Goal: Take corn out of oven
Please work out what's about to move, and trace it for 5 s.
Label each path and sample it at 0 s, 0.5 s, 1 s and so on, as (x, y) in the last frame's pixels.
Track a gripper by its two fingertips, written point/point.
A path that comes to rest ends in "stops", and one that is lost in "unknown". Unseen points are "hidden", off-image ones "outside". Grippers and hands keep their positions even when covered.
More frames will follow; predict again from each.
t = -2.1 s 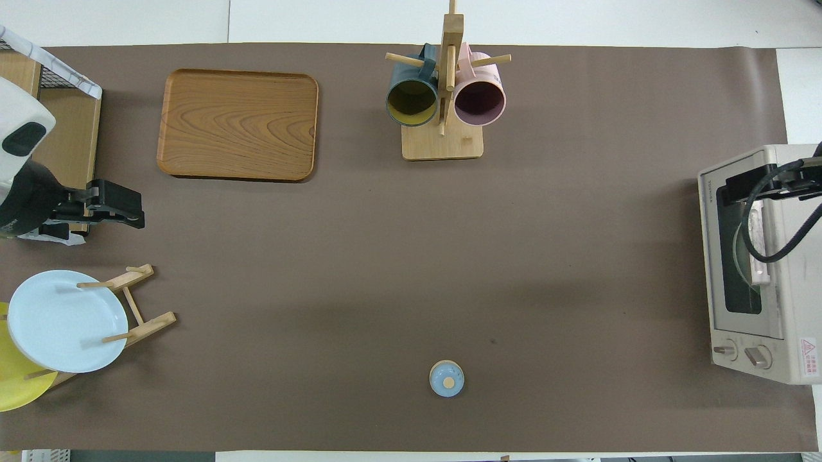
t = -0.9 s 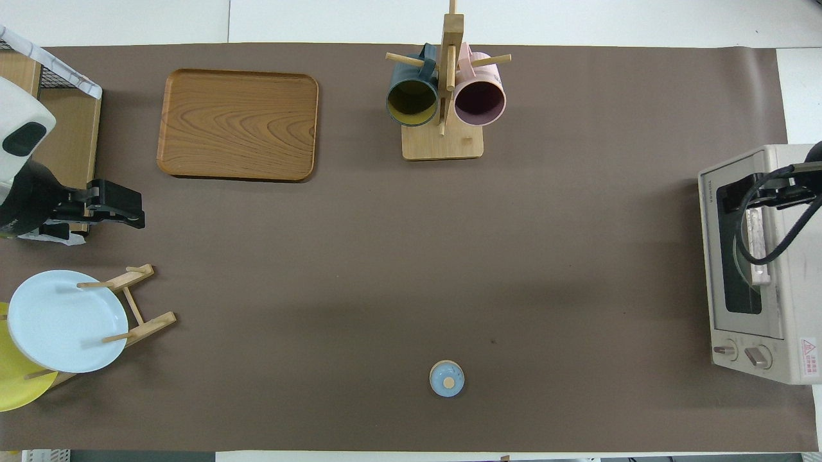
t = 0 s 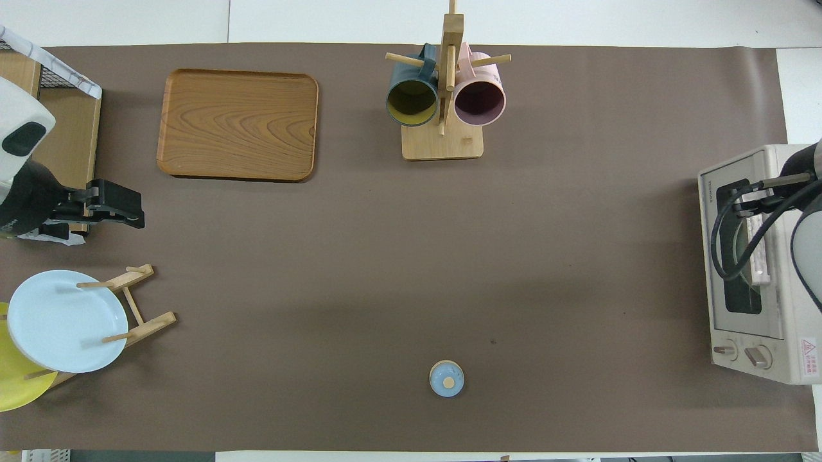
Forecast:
toaster oven door: (742, 244) (742, 244) (742, 244) (742, 244) (742, 244) (739, 244) (734, 244) (676, 249) (667, 250) stops
robot's right gripper: (743, 209)/(742, 209) (739, 219)/(738, 219) (745, 238)/(745, 238) (768, 243)/(768, 243) (766, 244)/(765, 244) (760, 243)/(760, 243) (698, 229)/(697, 229) (623, 224)/(623, 224) (616, 220)/(616, 220) (615, 209)/(608, 209) (688, 235)/(646, 232)

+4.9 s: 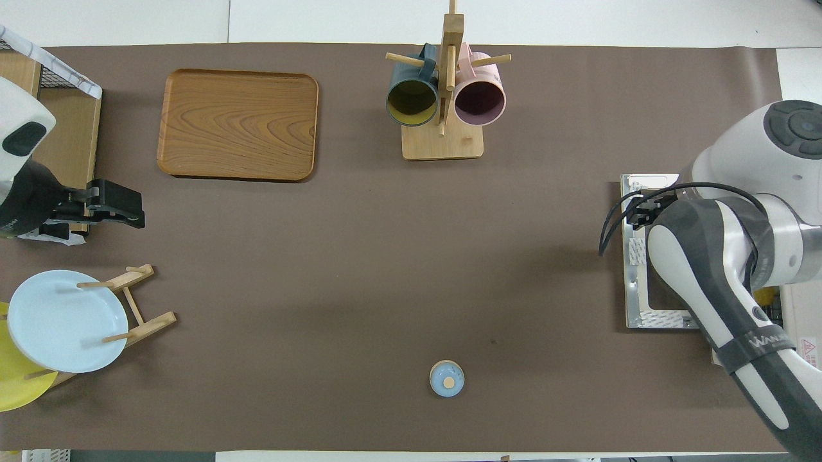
light green plate: hidden hidden hidden hidden hidden (469, 238) (421, 258) (417, 257) stops
yellow corn cob: (762, 259) hidden hidden hidden hidden (493, 244) (438, 266) (414, 261) (406, 259) stops
robot's left gripper: (132, 215)/(60, 227) (132, 215)/(60, 227) (132, 215)/(60, 227) (132, 215)/(60, 227) (132, 215)/(60, 227) (132, 215)/(60, 227) (132, 215)/(60, 227) (132, 215)/(60, 227) (135, 216)/(63, 227) (240, 222)/(175, 229) (400, 232)/(348, 236)
robot's right gripper: (681, 228)/(640, 225) (698, 251)/(658, 248) (691, 256)/(673, 255) (675, 244)/(673, 244) (548, 206)/(546, 206) (422, 231)/(421, 231) (377, 244)/(372, 242) (426, 202)/(393, 197) (532, 222)/(532, 222) (614, 247)/(613, 246) (619, 253)/(618, 253)

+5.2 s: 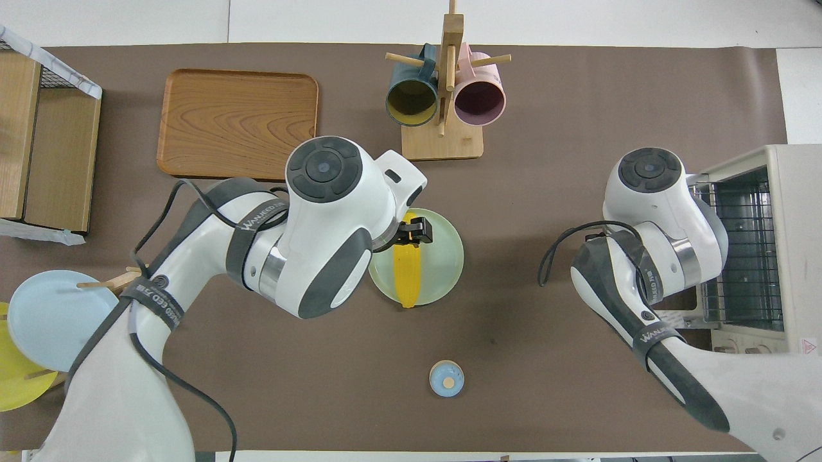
toaster oven door: (667, 250) (721, 245) (742, 244) stops
yellow corn cob: (406, 259) (406, 259) (406, 259) (406, 259) (403, 253) (347, 208) (255, 140) (238, 114) (237, 112) (240, 114) (244, 114)
robot's left gripper: (417, 237)/(367, 240) (430, 240)/(384, 241) (429, 245)/(385, 246) (424, 246)/(387, 247) (409, 231)/(383, 232) (306, 152)/(278, 155) (251, 112)/(224, 114) (248, 101)/(222, 103) (247, 102)/(223, 103) (247, 102)/(223, 104) (248, 98)/(203, 101)
robot's right gripper: (621, 252)/(621, 253) (710, 247)/(710, 247) (756, 245)/(755, 245) (755, 225)/(744, 225) (787, 223)/(721, 220) (786, 222)/(716, 219) (795, 219)/(726, 216) (812, 218)/(742, 213) (814, 218)/(743, 212) stops

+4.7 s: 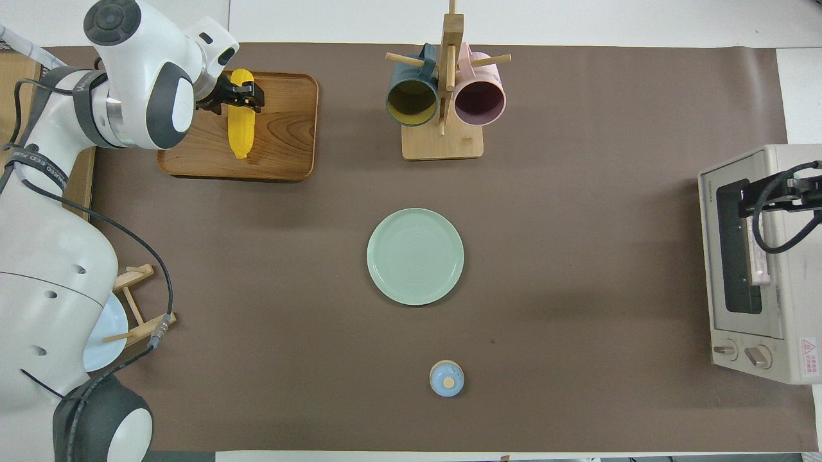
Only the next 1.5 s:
robot's left gripper: (251, 101)/(215, 104) (235, 95)/(186, 98) (180, 138)/(119, 141) (125, 193)/(52, 199)

